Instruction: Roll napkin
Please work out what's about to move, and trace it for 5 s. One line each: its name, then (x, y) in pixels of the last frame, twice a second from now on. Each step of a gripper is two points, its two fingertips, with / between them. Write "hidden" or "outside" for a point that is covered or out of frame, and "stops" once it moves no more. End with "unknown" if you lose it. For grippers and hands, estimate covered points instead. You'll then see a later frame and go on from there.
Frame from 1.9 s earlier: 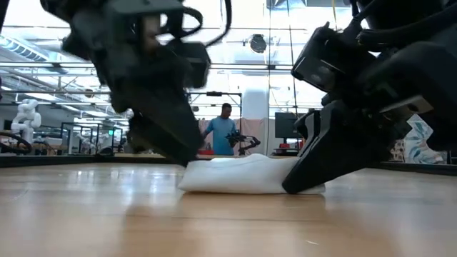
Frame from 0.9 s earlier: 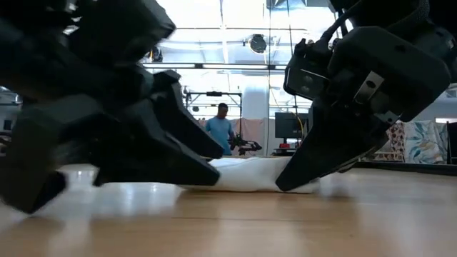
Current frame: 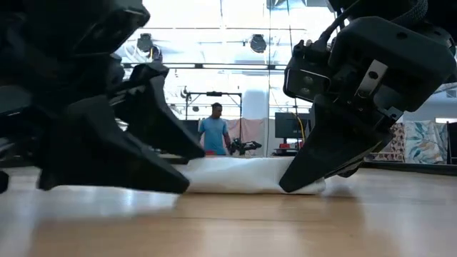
white cloth napkin: (249, 176) (250, 176) (251, 176) (252, 176) (253, 176) (256, 176) (265, 174) (273, 171) (272, 171) (271, 173) (267, 177)
robot's left gripper: (207, 155)/(190, 185) (228, 155)/(221, 185) (223, 161)/(211, 193) (219, 142)/(206, 172) (220, 175)/(209, 204) (225, 198)/(225, 199) (226, 199)/(226, 198) (243, 175)/(244, 173) (243, 167)/(243, 166) (244, 169)/(245, 168) (185, 163)/(186, 149)
robot's right gripper: (292, 199)/(292, 199) (292, 199)/(292, 199) (291, 199)/(291, 199) (291, 199)/(291, 199) (290, 199)/(290, 199) (299, 198)/(298, 200) (377, 114)/(336, 115) (378, 153)/(333, 139) (312, 184)/(296, 161) (307, 201)/(298, 192) (307, 205)/(304, 204)

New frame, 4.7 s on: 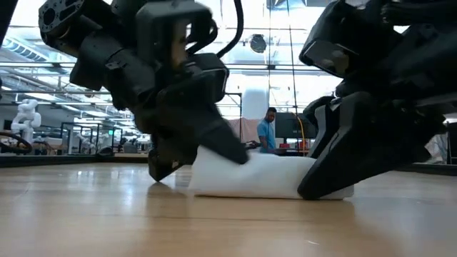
white cloth napkin: (271, 176) (264, 178) (255, 178) (248, 179) (240, 179) (234, 179) (232, 181) (230, 182) (224, 180) (219, 180) (217, 180)
robot's left gripper: (237, 180)/(241, 170) (209, 103)/(202, 87) (228, 150)/(218, 183) (230, 183)/(221, 214) (226, 204)/(225, 207) (202, 198)/(202, 197) (190, 213)/(190, 211) (197, 214)/(197, 212) (175, 203)/(173, 195) (170, 100)/(146, 90) (191, 176)/(176, 206)
robot's right gripper: (308, 205)/(303, 201) (304, 205)/(302, 204) (296, 205)/(294, 205) (297, 205)/(296, 207) (298, 189)/(290, 194) (358, 129)/(317, 120) (327, 187)/(290, 164) (298, 187)/(279, 174) (283, 191)/(281, 191) (276, 196)/(275, 197) (280, 200)/(280, 201)

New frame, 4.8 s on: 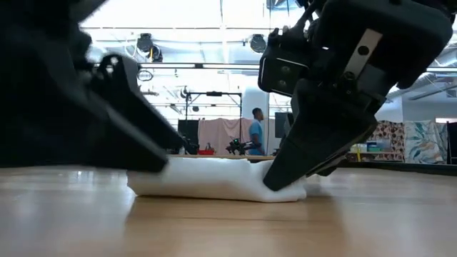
white cloth napkin: (217, 180) (217, 180) (217, 181) (230, 181) (237, 179) (235, 180) (230, 181) (223, 181) stops
robot's left gripper: (185, 143)/(166, 164) (195, 179)/(190, 192) (186, 202)/(186, 202) (196, 204)/(197, 202) (198, 196)/(198, 194) (199, 195)/(200, 193) (172, 159)/(172, 147) (189, 113)/(169, 117) (186, 164)/(163, 197) (183, 199)/(175, 212) (176, 199)/(175, 200)
robot's right gripper: (278, 199)/(277, 200) (281, 201)/(281, 203) (313, 162)/(300, 166) (337, 140)/(301, 134) (319, 187)/(295, 167) (299, 195)/(283, 185) (294, 199)/(291, 198) (280, 203)/(279, 205) (277, 201)/(276, 204) (282, 201)/(281, 204) (326, 159)/(297, 158)

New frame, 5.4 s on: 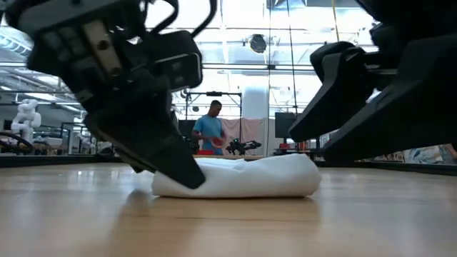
robot's left gripper: (192, 199)/(191, 198) (203, 197)/(203, 195) (205, 197)/(206, 194) (173, 154)/(168, 141) (187, 125)/(180, 125) (202, 160)/(199, 172) (209, 185)/(209, 190) (201, 186)/(201, 184) (200, 188)/(201, 186) (195, 191)/(196, 188) (195, 192)/(196, 188)
robot's right gripper: (324, 156)/(294, 138) (303, 176)/(281, 157) (293, 189)/(284, 183) (290, 193)/(289, 193) (286, 196)/(285, 197) (285, 194)/(284, 196) (287, 195)/(286, 196) (298, 171)/(292, 176) (350, 144)/(316, 131) (310, 167)/(286, 145) (278, 175)/(267, 165)

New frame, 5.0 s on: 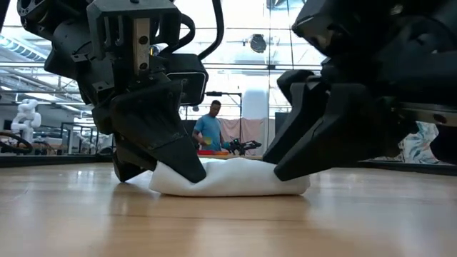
white cloth napkin: (230, 178) (234, 177) (234, 176) (234, 176) (235, 176) (239, 178) (238, 176) (233, 170) (230, 171) (223, 174) (219, 175)
robot's left gripper: (195, 192)/(196, 188) (200, 195)/(205, 185) (175, 148)/(176, 137) (186, 130)/(180, 131) (206, 160)/(204, 175) (214, 190)/(214, 191) (209, 179)/(210, 175) (200, 171)/(202, 166) (196, 172)/(197, 168) (184, 185)/(186, 177) (153, 126)/(142, 110)
robot's right gripper: (278, 175)/(267, 165) (285, 193)/(272, 182) (279, 197)/(278, 196) (277, 196)/(277, 197) (277, 193)/(276, 194) (281, 172)/(279, 177) (357, 153)/(317, 146) (325, 176)/(293, 153) (302, 181)/(282, 169) (286, 182)/(284, 182) (277, 186)/(276, 187)

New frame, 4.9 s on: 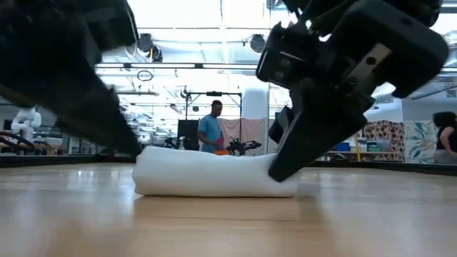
white cloth napkin: (217, 174) (224, 176) (228, 176) (227, 175) (223, 176) (218, 178) (213, 180) (208, 181) (204, 181) (199, 180) (196, 178)
robot's left gripper: (138, 161)/(128, 145) (174, 131)/(150, 151) (204, 157)/(189, 186) (187, 189)/(185, 194) (158, 197)/(156, 199) (153, 216)/(151, 216) (152, 217)/(151, 215) (152, 218)/(149, 216) (120, 166)/(88, 160) (159, 141)/(121, 168) (166, 178)/(153, 192)
robot's right gripper: (276, 184)/(275, 185) (279, 183)/(278, 185) (283, 184)/(283, 186) (281, 179)/(281, 186) (312, 138)/(276, 144) (319, 154)/(285, 140) (298, 190)/(273, 170) (292, 192)/(286, 190) (287, 198)/(285, 200) (285, 193)/(285, 196) (281, 183)/(280, 187)

